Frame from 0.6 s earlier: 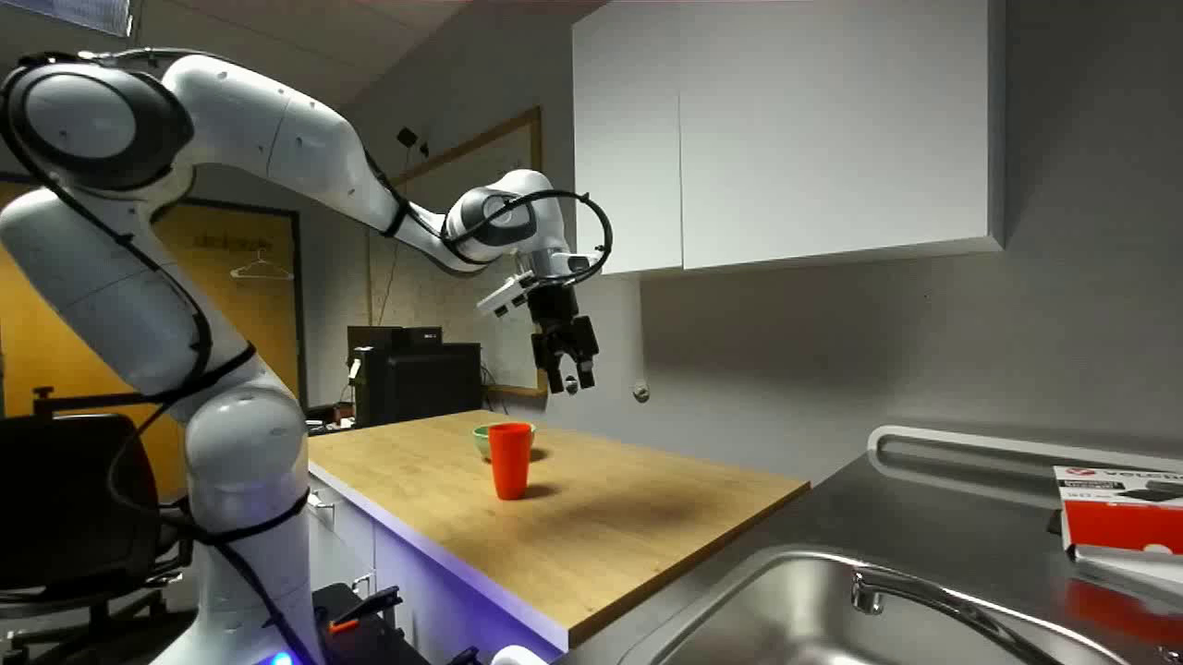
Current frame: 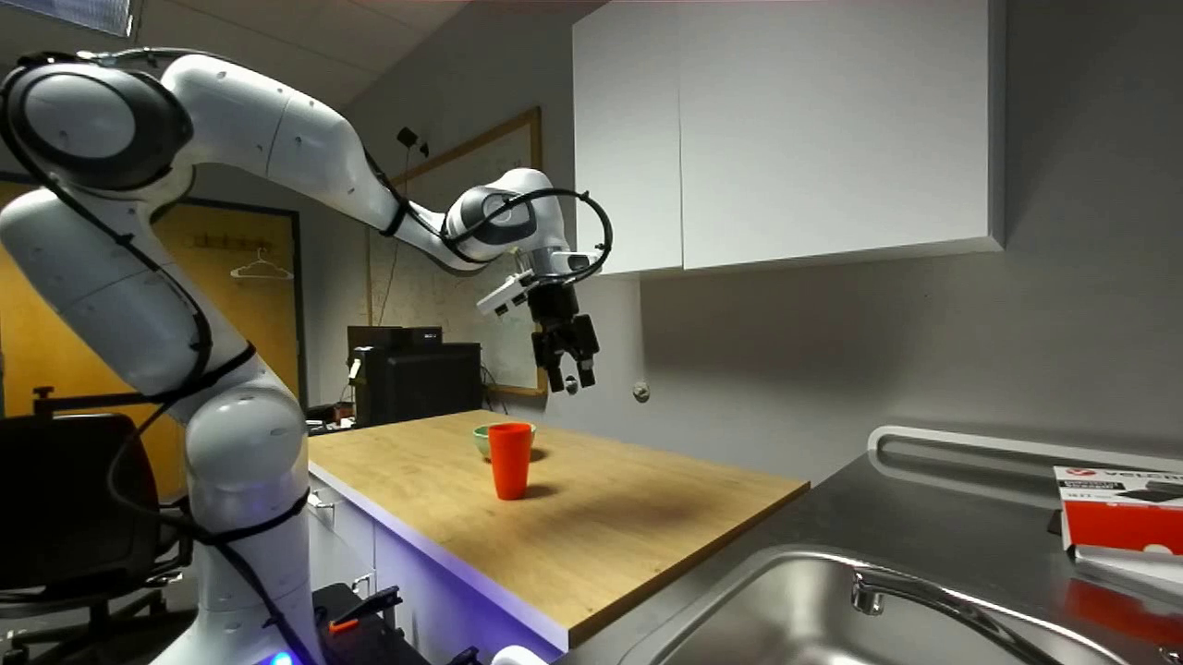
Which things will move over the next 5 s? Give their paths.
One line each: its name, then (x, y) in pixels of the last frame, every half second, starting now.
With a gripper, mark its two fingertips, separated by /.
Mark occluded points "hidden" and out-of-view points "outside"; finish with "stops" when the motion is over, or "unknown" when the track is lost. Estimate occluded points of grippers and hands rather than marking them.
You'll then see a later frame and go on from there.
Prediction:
red plastic cup: (510, 460) (510, 460) (510, 460) (510, 460) (510, 460) (511, 460) (518, 462) (539, 448) (548, 432) (541, 416) (528, 417)
gripper: (590, 383)/(561, 389) (586, 389)/(557, 394) (569, 402)/(542, 404) (553, 407)/(526, 408) (544, 429)/(516, 429) (541, 447)/(517, 446) (539, 450)/(531, 450) (549, 431)/(547, 432) (555, 411)/(554, 412) (545, 394)/(544, 395) (530, 397)/(529, 398)

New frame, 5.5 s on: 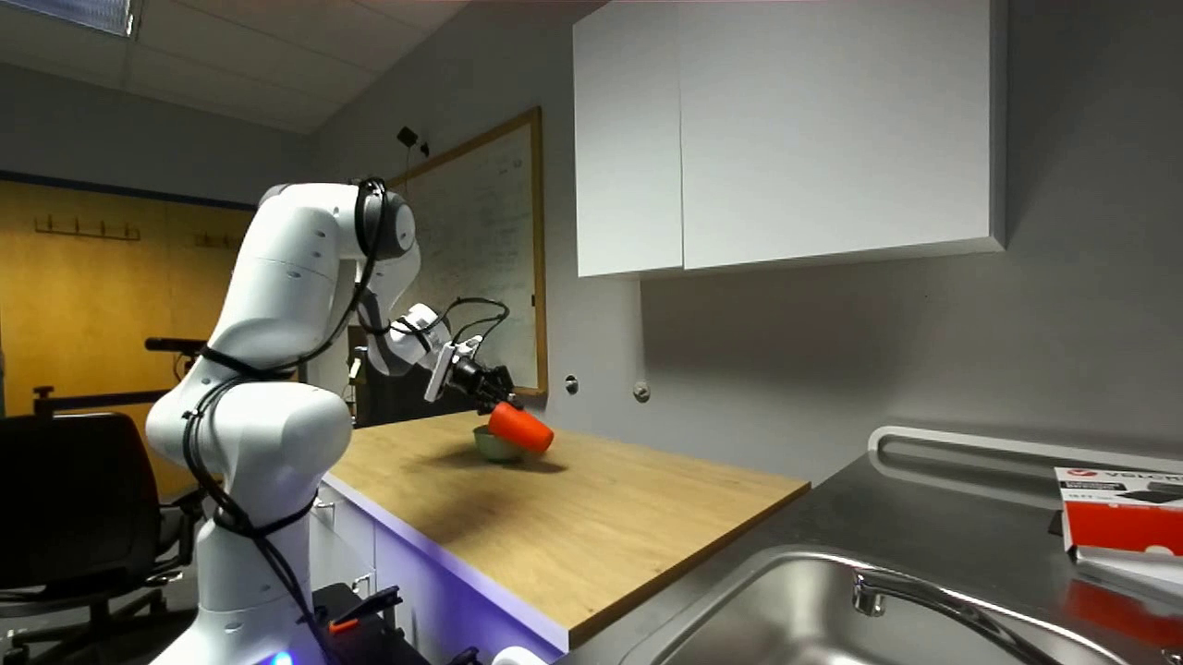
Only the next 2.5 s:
red plastic cup: (519, 429) (523, 401) (528, 387) (534, 374) (535, 365) (534, 362)
gripper: (520, 405)/(520, 407) (519, 381)/(518, 383) (523, 362)/(523, 364) (524, 354)/(525, 356) (522, 348)/(523, 350) unknown

